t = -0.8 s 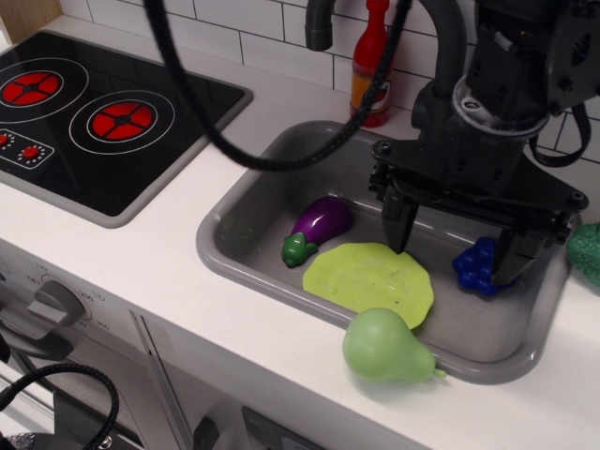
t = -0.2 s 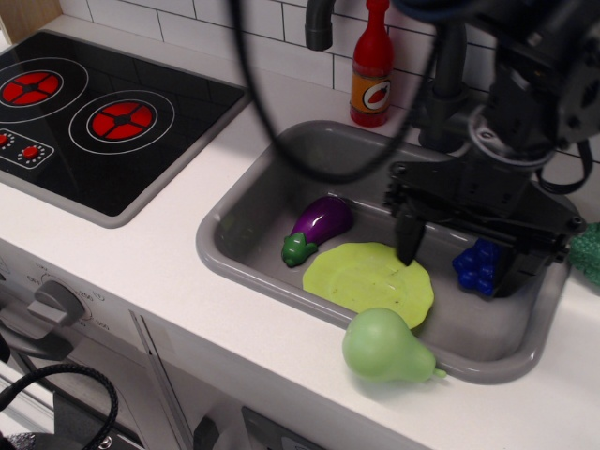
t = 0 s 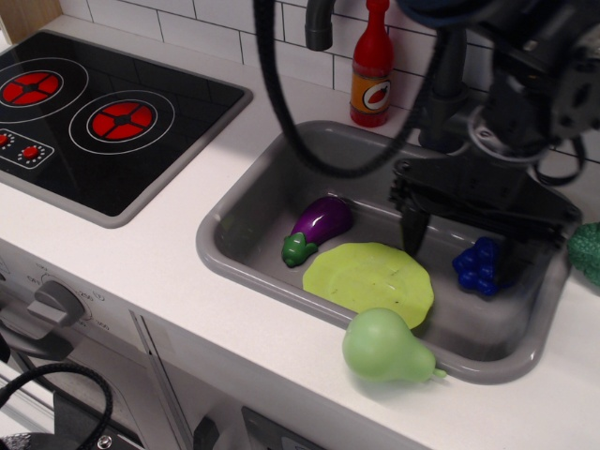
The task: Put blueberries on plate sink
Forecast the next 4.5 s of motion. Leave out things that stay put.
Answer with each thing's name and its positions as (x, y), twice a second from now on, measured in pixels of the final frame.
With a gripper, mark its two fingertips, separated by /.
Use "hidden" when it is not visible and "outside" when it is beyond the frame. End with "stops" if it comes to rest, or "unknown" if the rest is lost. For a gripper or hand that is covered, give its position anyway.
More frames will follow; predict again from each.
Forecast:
blue toy blueberry cluster: (485, 265) (485, 265) (485, 265) (480, 266) (474, 267) (478, 265) (509, 254) (458, 243) (383, 244) (364, 259)
black two-finger gripper: (412, 255)/(503, 284) (415, 242)/(502, 264) (431, 240)/(515, 257) (439, 244)/(518, 259) (445, 248)/(509, 261) (456, 247)/(509, 256) (483, 237)/(540, 243) (432, 227)/(488, 232) (358, 228)/(411, 234) (321, 231)/(384, 241)

